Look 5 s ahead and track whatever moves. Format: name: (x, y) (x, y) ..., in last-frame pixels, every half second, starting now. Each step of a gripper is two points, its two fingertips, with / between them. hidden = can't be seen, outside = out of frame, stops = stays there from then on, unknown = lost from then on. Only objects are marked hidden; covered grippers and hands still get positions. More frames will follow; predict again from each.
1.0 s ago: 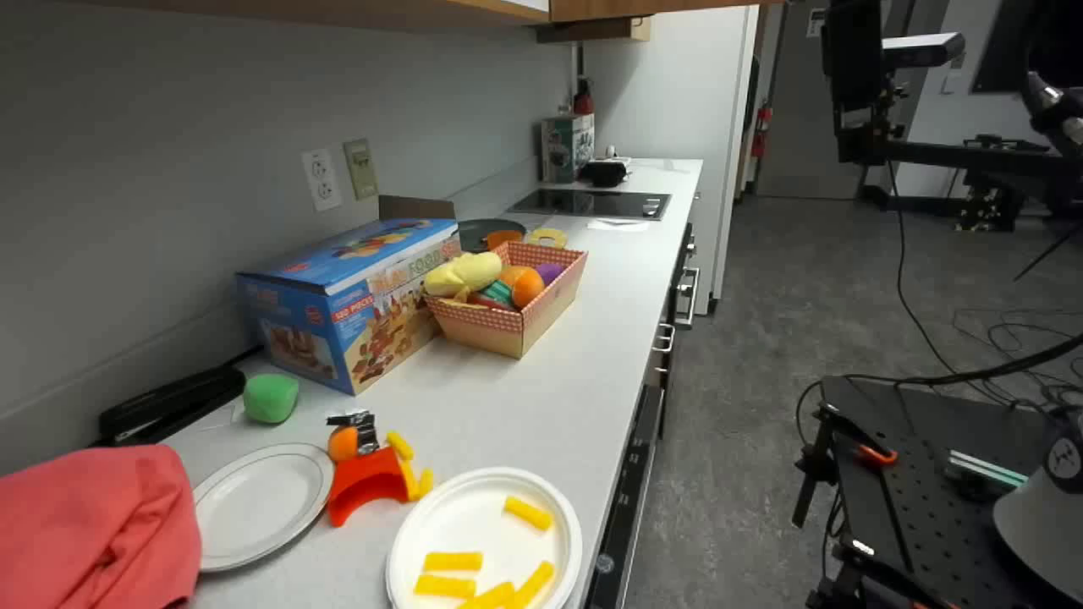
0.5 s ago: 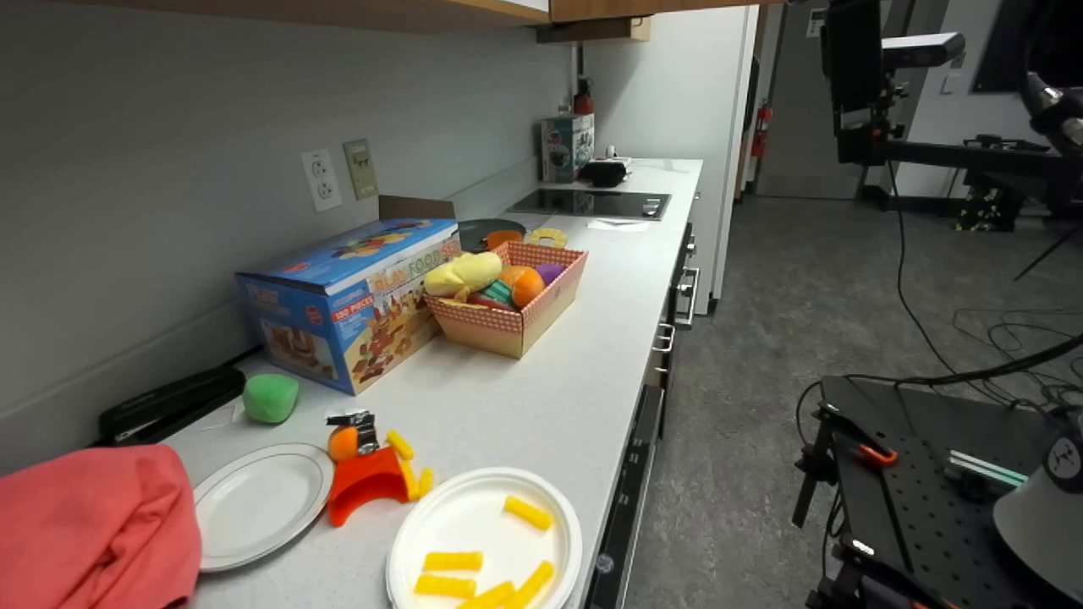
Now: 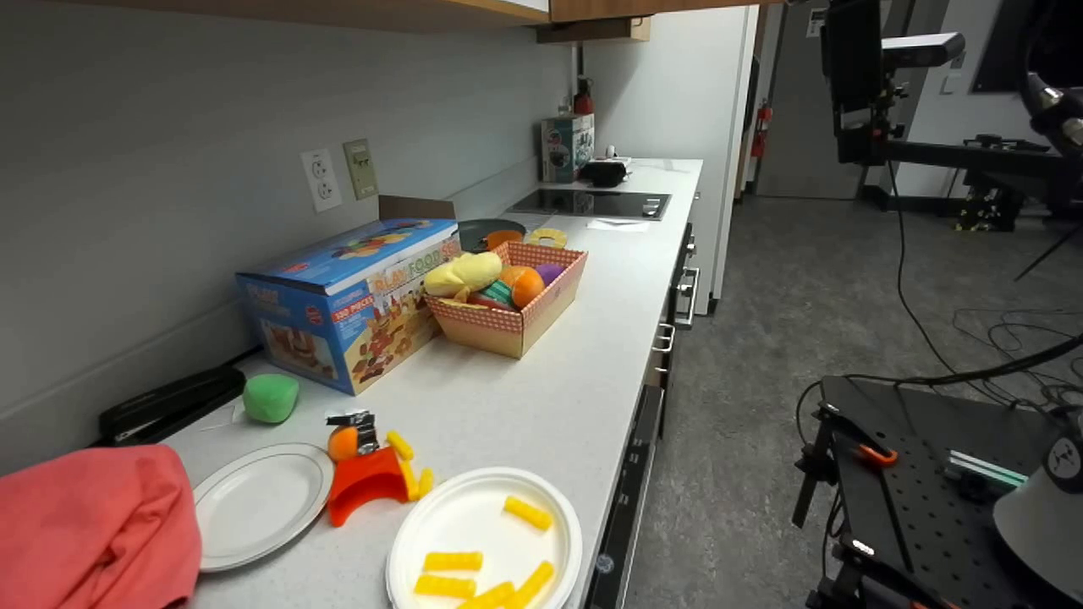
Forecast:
black robot gripper: (848, 161)/(873, 164) (843, 127)/(873, 130) (838, 94)/(872, 96) (832, 60)/(873, 63) (824, 34)/(880, 39) outside outside outside outside outside outside

